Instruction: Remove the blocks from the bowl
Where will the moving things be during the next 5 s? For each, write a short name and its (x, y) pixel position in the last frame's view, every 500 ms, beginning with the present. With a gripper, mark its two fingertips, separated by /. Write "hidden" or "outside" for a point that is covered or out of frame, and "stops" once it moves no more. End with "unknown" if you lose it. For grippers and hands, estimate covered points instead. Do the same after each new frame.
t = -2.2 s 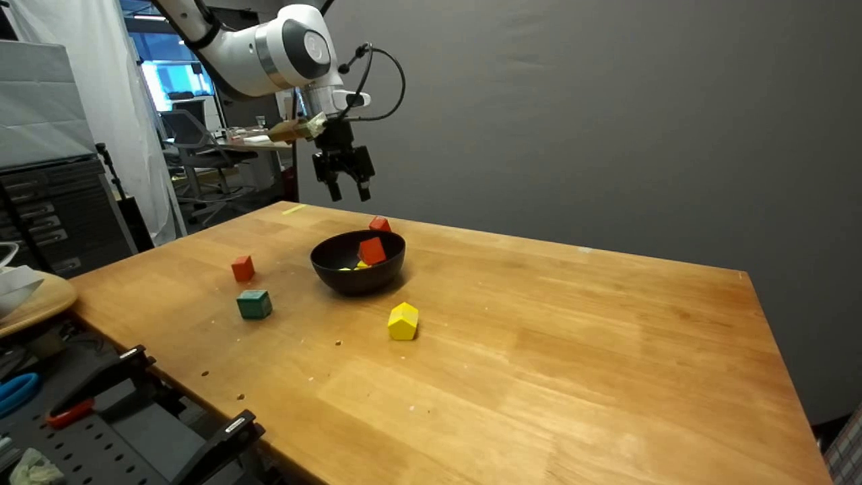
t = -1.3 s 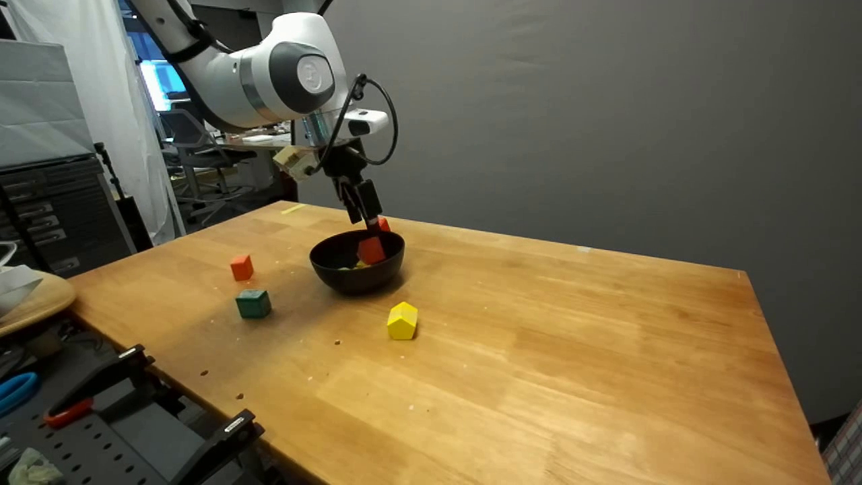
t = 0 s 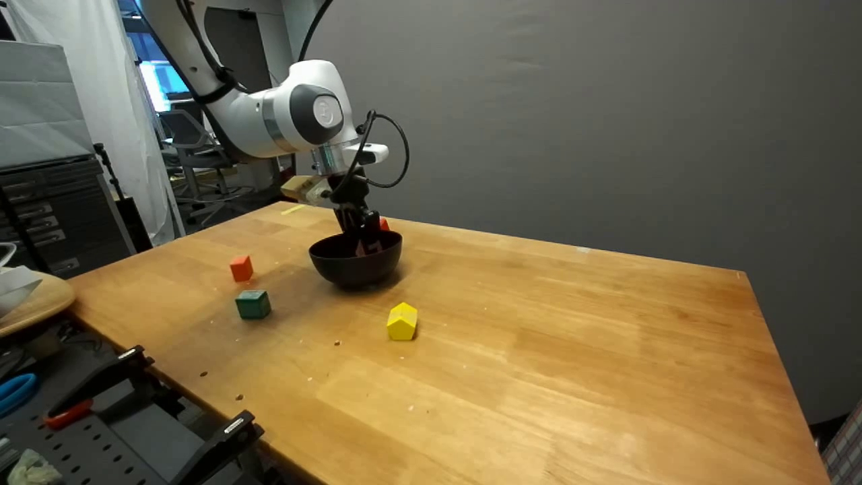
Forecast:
red triangular block: (369, 248) (369, 241) (413, 211) (439, 228) (462, 253) (462, 266) (459, 278) (457, 288) stops
yellow rectangular block: hidden (365, 263) (367, 262) (368, 261) (368, 261) (368, 261) (368, 261) (368, 261) (368, 261) (368, 261) (377, 250)
gripper: (375, 259)/(363, 254) (376, 256)/(365, 251) (414, 215)/(401, 211) (459, 245)/(443, 242) (473, 262)/(456, 258) (464, 260)/(435, 252) (400, 217)/(369, 213) (387, 240)/(358, 237) (386, 251)/(361, 250) (382, 265)/(370, 263) (385, 254)/(374, 252)

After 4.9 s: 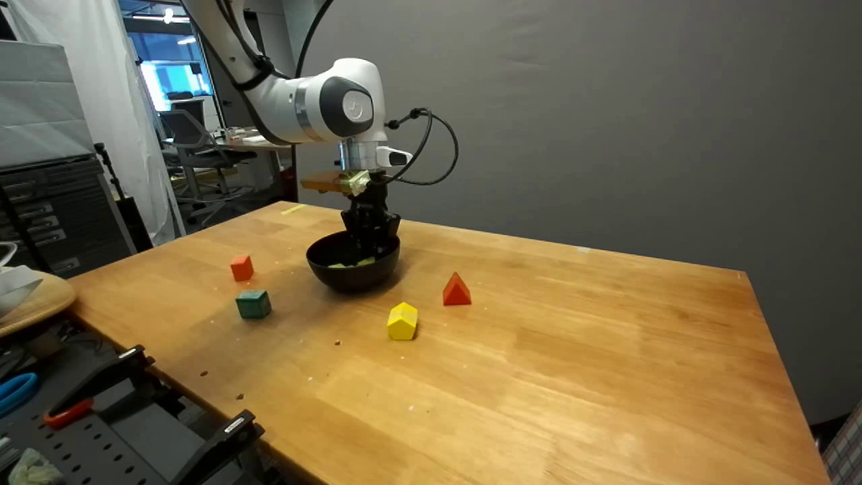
yellow rectangular block: (366, 261) (408, 221) (442, 206) (452, 221) (463, 235) (470, 245) stops
gripper: (381, 263)/(369, 261) (419, 218)/(408, 217) (453, 203)/(442, 201) (474, 232)/(465, 231) (480, 231)/(461, 229) (445, 194)/(412, 194) (437, 202)/(404, 201) (415, 182)/(380, 181) (383, 224)/(353, 214) (383, 259)/(354, 247) (374, 274)/(355, 266)

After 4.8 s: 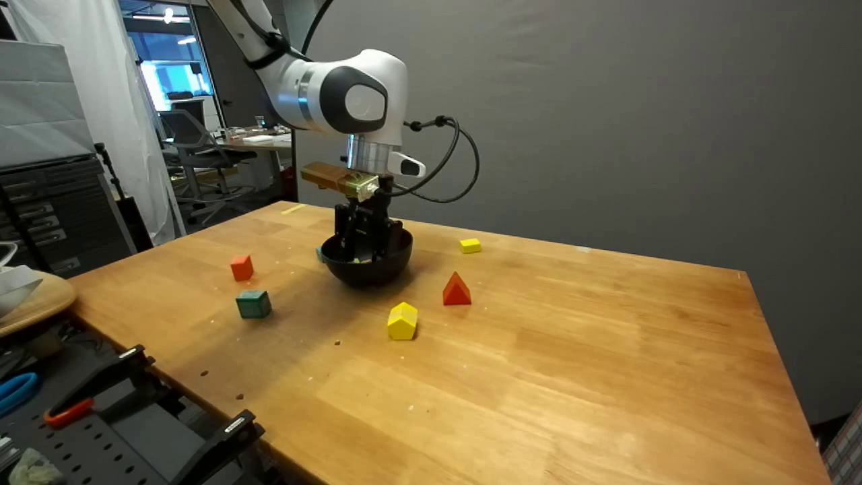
red rounded block: hidden (369, 265) (369, 264) (369, 264) (369, 264) (369, 264) (369, 264) (368, 262) (365, 259) (350, 260) (320, 264)
gripper: (377, 273)/(350, 262) (373, 270)/(360, 266) (367, 247)/(364, 246) (358, 214)/(343, 210) (390, 239)/(360, 228) (399, 250)/(369, 239) (388, 270)/(358, 257) (378, 274)/(355, 264) (371, 276)/(355, 269) (381, 244)/(365, 237) (345, 239)/(331, 231)

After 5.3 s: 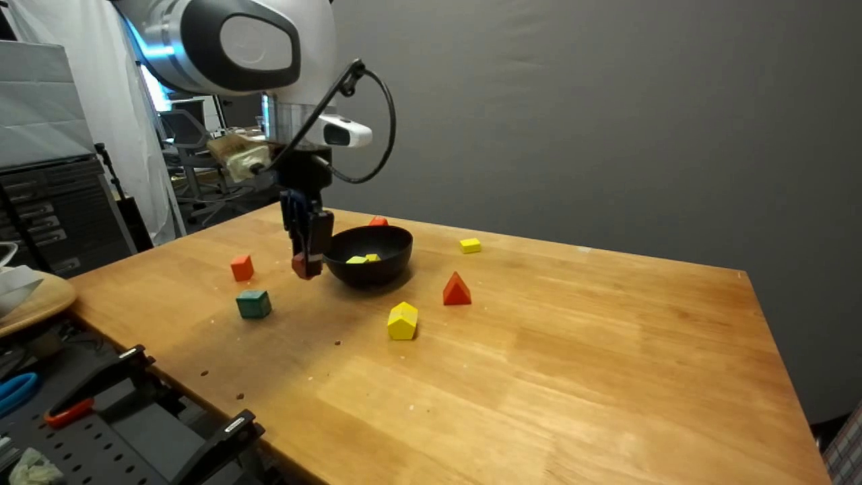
red rounded block: (304, 267) (315, 307) (321, 330) stops
pale yellow block: (356, 263) (356, 263) (356, 263) hidden hidden (356, 263) (356, 263) (356, 263) (356, 262) (357, 259) (395, 225)
gripper: (315, 274)/(303, 263) (312, 319)/(302, 303) (331, 327)/(309, 300) (372, 262)/(345, 240) (355, 236)/(324, 220) (384, 236)/(350, 224) (383, 236)/(350, 225) (375, 257)/(344, 245) (368, 268)/(344, 259) (366, 265)/(352, 260) (391, 231)/(377, 227)

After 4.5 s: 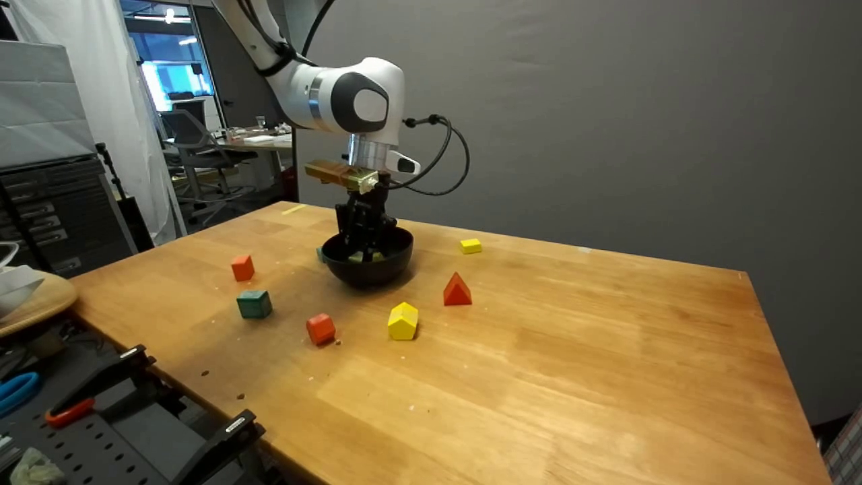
pale yellow block: (357, 259) (398, 222) (451, 201) (468, 248) (478, 257) stops
gripper: (367, 264)/(353, 259) (394, 227)/(380, 223) (456, 203)/(443, 200) (473, 253)/(462, 250) (481, 258)/(465, 250) (466, 217)/(436, 206) (432, 204)/(399, 193) (409, 222)/(374, 210) (392, 239)/(357, 227) (392, 260)/(361, 247) (393, 260)/(369, 251)

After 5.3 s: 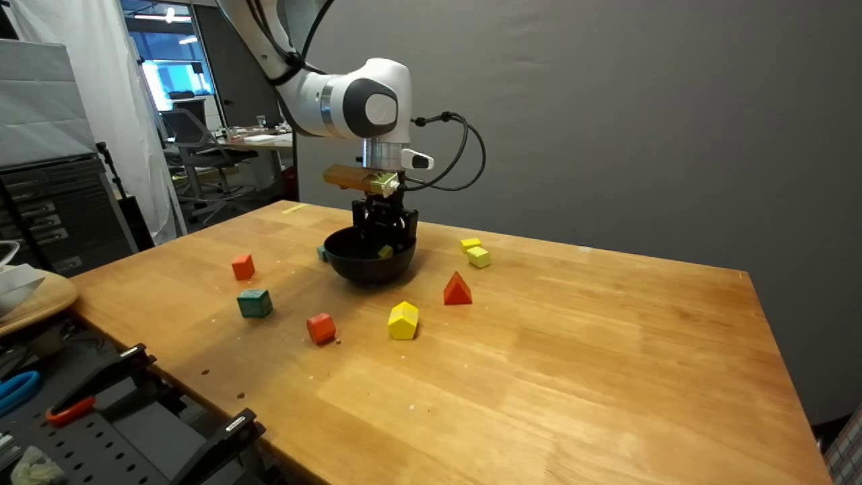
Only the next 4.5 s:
small yellow block: (385, 252) (388, 246) (390, 239) (364, 227) (334, 215) (319, 218) (330, 238) stops
gripper: (397, 260)/(370, 253) (398, 260)/(389, 259) (399, 255)/(390, 254) (387, 207)/(377, 207) (334, 195)/(325, 194) (321, 224)/(311, 223) (332, 232)/(307, 229) (362, 209)/(325, 207) (408, 211)/(370, 209) (400, 234)/(363, 229)

